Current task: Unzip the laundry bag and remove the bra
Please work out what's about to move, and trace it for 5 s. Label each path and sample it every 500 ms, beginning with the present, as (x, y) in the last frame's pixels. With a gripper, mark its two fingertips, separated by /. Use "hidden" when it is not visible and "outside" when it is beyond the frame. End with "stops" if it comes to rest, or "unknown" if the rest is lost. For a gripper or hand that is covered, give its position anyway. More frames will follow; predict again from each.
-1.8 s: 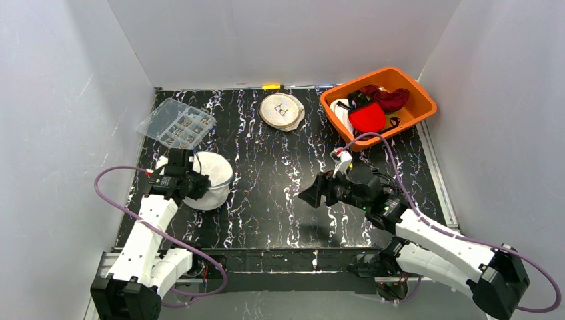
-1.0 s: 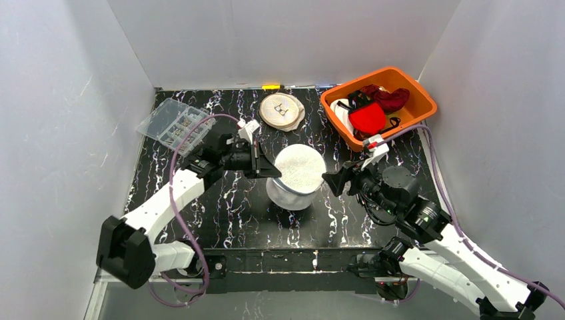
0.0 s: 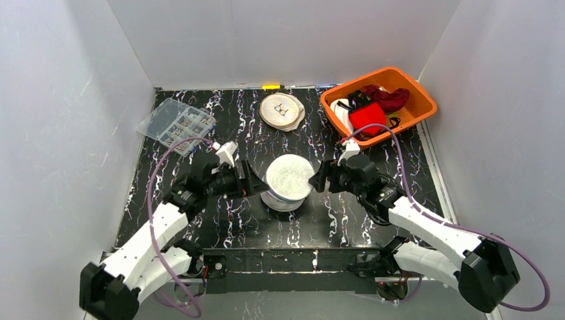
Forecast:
white mesh laundry bag: (287, 182) (288, 183) (297, 177) (293, 195) (300, 190) (299, 192) (296, 191) (292, 191) (294, 199) stops
robot's left gripper: (254, 190)/(269, 187) (248, 201)/(262, 196) (250, 201)/(264, 196) (263, 201)/(275, 192) (270, 212)/(283, 200) (277, 206)/(287, 199) (280, 197)/(282, 196) (276, 191)/(278, 190) (280, 195)/(282, 195) (266, 207)/(279, 204) (274, 206)/(283, 202)
robot's right gripper: (310, 179)/(327, 177) (301, 168)/(314, 166) (309, 166)/(309, 166) (310, 190)/(310, 190) (317, 187)/(317, 187) (315, 189)/(315, 189) (305, 185)/(321, 192) (313, 180)/(331, 182) (307, 189)/(311, 190) stops

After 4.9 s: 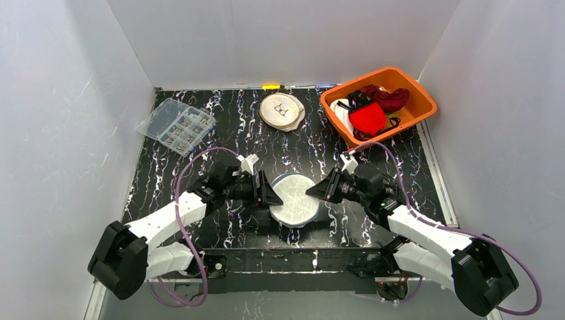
white mesh laundry bag: (294, 200) (293, 201) (276, 193) (264, 185) stops
robot's left gripper: (273, 207)/(282, 203) (278, 204)/(279, 203) (268, 191)/(269, 190) (259, 178)/(260, 176) stops
robot's right gripper: (307, 191)/(308, 191) (305, 191)/(313, 195) (314, 170)/(330, 167) (290, 202)/(299, 193) (272, 198)/(282, 190) (270, 191)/(278, 187) (268, 191)/(273, 189) (268, 191)/(272, 190) (267, 193)/(272, 191) (268, 192)/(271, 191) (269, 189)/(272, 187)

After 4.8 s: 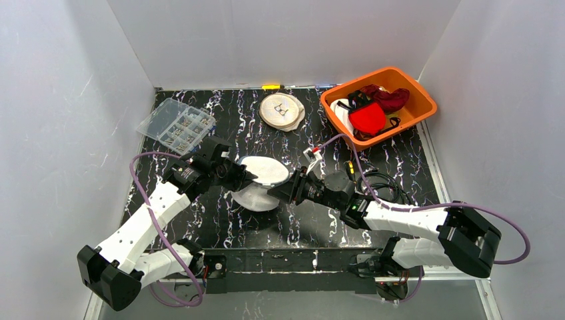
white mesh laundry bag: (260, 184) (260, 184) (260, 184) (264, 183) (273, 182) (287, 184) (294, 186) (287, 187) (284, 187) (284, 187) (289, 183)
robot's left gripper: (255, 178)/(256, 176) (255, 177)/(256, 176) (255, 178)/(256, 176) (256, 178)/(257, 176) (274, 177)/(275, 175) (285, 179)/(296, 172) (262, 204)/(277, 193) (263, 210)/(277, 197) (270, 205)/(275, 200) (271, 194)/(272, 193) (274, 185)/(275, 185)
robot's right gripper: (268, 190)/(272, 188) (272, 186)/(275, 186) (274, 186)/(274, 186) (276, 187)/(276, 187) (296, 190)/(296, 190) (313, 196)/(313, 196) (302, 204)/(302, 204) (286, 211)/(286, 211) (281, 210)/(281, 210) (286, 207)/(286, 207) (300, 201)/(300, 201)

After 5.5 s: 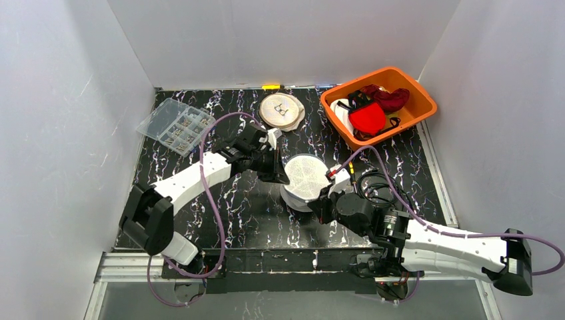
white mesh laundry bag: (305, 183) (298, 184) (295, 184) (293, 187) (292, 188) (297, 185) (298, 184) (293, 185) (290, 185) (288, 187) (285, 189)
robot's left gripper: (287, 182)/(288, 182) (268, 188)/(285, 183) (266, 204)/(282, 195) (277, 198)/(280, 196) (279, 193)/(281, 192) (287, 182)/(288, 181) (286, 184)/(296, 183) (263, 202)/(279, 196) (266, 203)/(279, 193) stops
robot's right gripper: (308, 203)/(308, 203) (301, 208)/(301, 208) (281, 208)/(281, 208) (282, 207)/(282, 207) (293, 205)/(293, 205) (307, 203)/(307, 203) (302, 208)/(302, 208) (291, 209)/(291, 209) (279, 208)/(279, 208) stops

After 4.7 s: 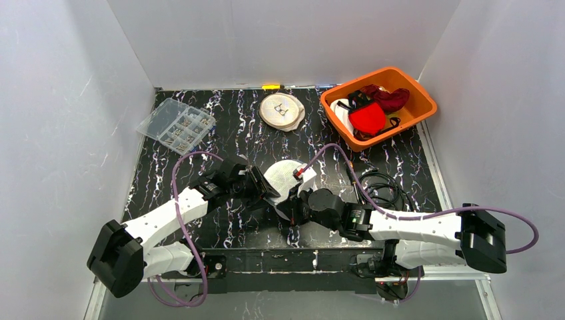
white mesh laundry bag: (287, 188) (283, 190) (289, 188) (294, 185) (294, 182) (291, 183) (292, 182) (292, 182) (290, 182) (285, 182) (274, 183)
robot's left gripper: (269, 203)/(278, 195) (273, 199)/(275, 197) (276, 191)/(277, 190) (286, 185)/(288, 185) (272, 183)/(285, 180) (261, 191)/(276, 186) (265, 196)/(278, 188) (265, 186)/(276, 176) (265, 184)/(274, 175) (267, 179)/(268, 178) (263, 174)/(264, 173)
robot's right gripper: (277, 205)/(277, 205) (281, 204)/(281, 204) (297, 201)/(297, 201) (311, 201)/(311, 201) (308, 207)/(308, 207) (294, 208)/(309, 202) (288, 204)/(304, 198) (289, 204)/(305, 198) (289, 204)/(305, 198) (286, 204)/(301, 197) (280, 204)/(295, 198)

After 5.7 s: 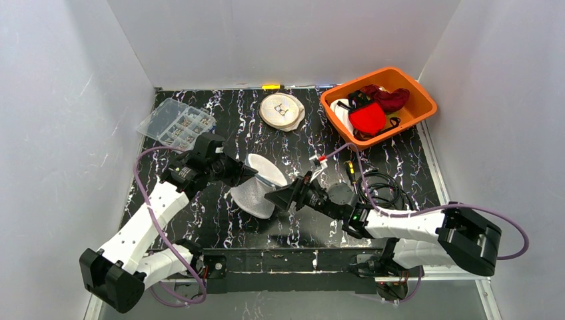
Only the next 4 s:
white mesh laundry bag: (259, 186) (258, 182) (259, 180) (260, 177) (259, 177) (259, 178) (260, 179) (289, 180) (298, 182)
robot's left gripper: (256, 172)/(257, 171) (253, 169)/(254, 167) (253, 168)/(253, 166) (252, 165)/(253, 164) (252, 165)/(252, 164) (252, 165)/(252, 164) (253, 165)/(254, 164) (279, 168)/(280, 167) (274, 176)/(289, 165)
robot's right gripper: (265, 193)/(276, 189) (263, 187)/(270, 185) (266, 181)/(269, 181) (266, 179)/(270, 179) (270, 177)/(271, 177) (271, 177)/(271, 177) (277, 180)/(277, 180) (304, 192)/(304, 192) (312, 200)/(312, 200)

